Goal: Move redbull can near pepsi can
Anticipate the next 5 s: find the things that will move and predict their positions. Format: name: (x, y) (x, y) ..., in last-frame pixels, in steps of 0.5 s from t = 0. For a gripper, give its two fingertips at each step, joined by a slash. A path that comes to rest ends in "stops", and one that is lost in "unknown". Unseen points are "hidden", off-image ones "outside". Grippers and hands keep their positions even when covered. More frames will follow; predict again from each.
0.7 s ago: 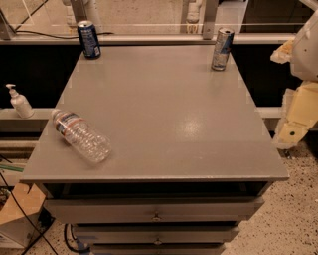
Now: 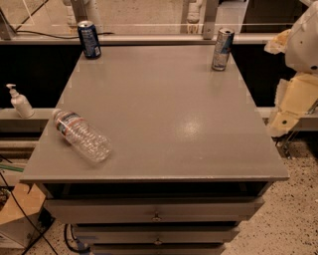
robot gripper with yellow fingers: (272, 132)/(266, 48) (266, 117)/(264, 39) (260, 101)/(261, 29) (249, 95)/(259, 31) (238, 89)/(256, 32) (234, 83)/(256, 31) (233, 82)/(255, 31) (222, 78)/(252, 36) (219, 69)/(251, 35) (216, 62)/(249, 34) (211, 59)/(240, 35)

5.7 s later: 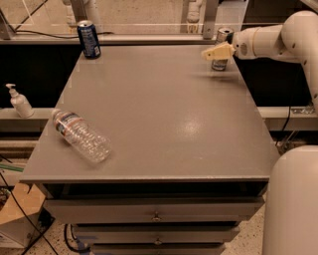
silver and blue Red Bull can: (222, 49) (220, 48) (216, 46) (208, 43) (196, 41) (183, 39) (164, 42) (144, 47) (131, 47) (120, 44) (115, 43)
robot gripper with yellow fingers: (203, 55)/(229, 37) (207, 47)/(218, 37) (204, 42)/(211, 34) (197, 39)/(204, 32) (185, 37)/(192, 29) (172, 34)/(179, 27) (153, 37)/(160, 30) (132, 42)/(140, 35) (119, 42)/(127, 34) (109, 40)/(117, 32) (102, 38)/(110, 31)

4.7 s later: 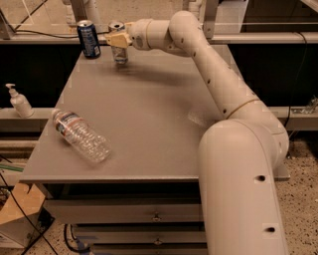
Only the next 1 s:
silver and blue Red Bull can: (118, 43) (114, 44) (113, 47)
robot gripper with yellow fingers: (107, 39)/(114, 31) (102, 39)/(110, 32) (101, 42)/(108, 34)

